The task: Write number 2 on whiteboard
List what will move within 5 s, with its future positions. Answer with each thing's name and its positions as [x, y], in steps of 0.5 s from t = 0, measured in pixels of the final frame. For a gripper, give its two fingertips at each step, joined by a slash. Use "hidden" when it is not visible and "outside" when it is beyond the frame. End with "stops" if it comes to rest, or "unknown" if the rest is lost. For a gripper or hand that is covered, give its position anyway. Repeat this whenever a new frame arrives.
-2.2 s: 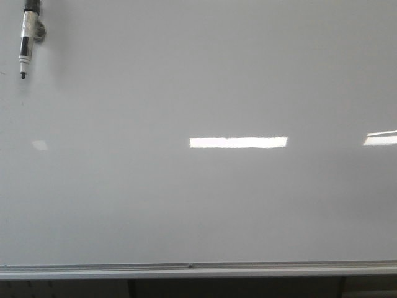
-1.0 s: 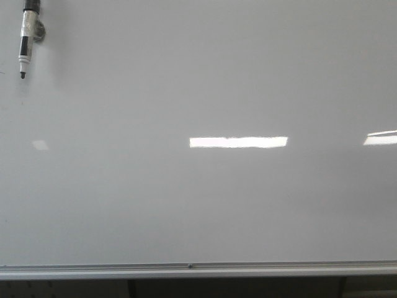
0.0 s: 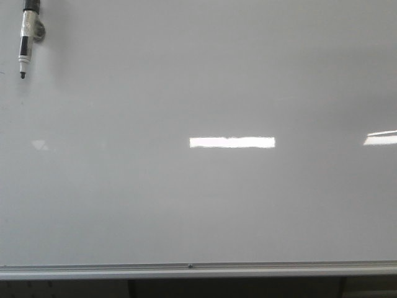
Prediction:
black and white marker with taped magnet: [30, 34] [30, 34] [30, 34] [30, 34] [30, 34] [30, 34] [28, 33] [25, 32] [61, 30] [106, 28] [155, 30]
left gripper: outside outside outside outside [30, 50]/[0, 53] [46, 57]/[4, 60] [41, 59]/[6, 60] [31, 60]/[8, 59] [55, 61]/[36, 57] [87, 63]/[69, 56] [127, 70]/[110, 59]

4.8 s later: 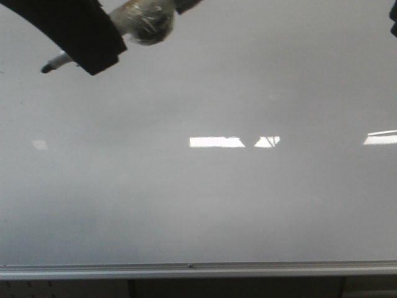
black and white marker with taped magnet: [131, 26] [186, 35] [241, 45] [270, 50] [339, 51] [375, 35] [370, 11] [353, 19] [345, 49] [337, 77] [337, 75]
left gripper: [105, 65]/[88, 55] [156, 77]/[139, 66] [207, 89]/[191, 77] [170, 62]/[150, 52] outside outside outside outside outside outside outside
right gripper: [394, 32]/[392, 14] [345, 37]/[336, 16] [297, 42]/[281, 19] [318, 46]/[301, 24] outside outside [394, 21]/[395, 10] [364, 31]/[369, 23] [347, 59]/[356, 50] [331, 86]/[344, 77] [349, 90]/[358, 72]

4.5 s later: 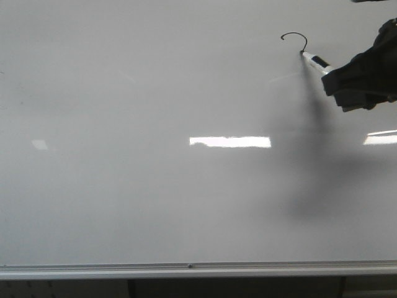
black and white marker with taped magnet: [337, 77] [337, 75] [336, 73] [336, 71] [324, 74] [314, 77] [293, 79] [186, 62] hidden hidden [0, 17]
left gripper: outside outside outside outside outside [288, 101]/[259, 88] [258, 93]/[235, 84] [161, 66]/[140, 61] outside outside [6, 44]/[0, 44]
right gripper: [330, 86]/[344, 77] [348, 89]/[357, 72] [367, 93]/[371, 68] [385, 97]/[385, 63] [380, 102]/[378, 65] [377, 107]/[372, 68] [381, 112]/[371, 71] outside outside outside outside

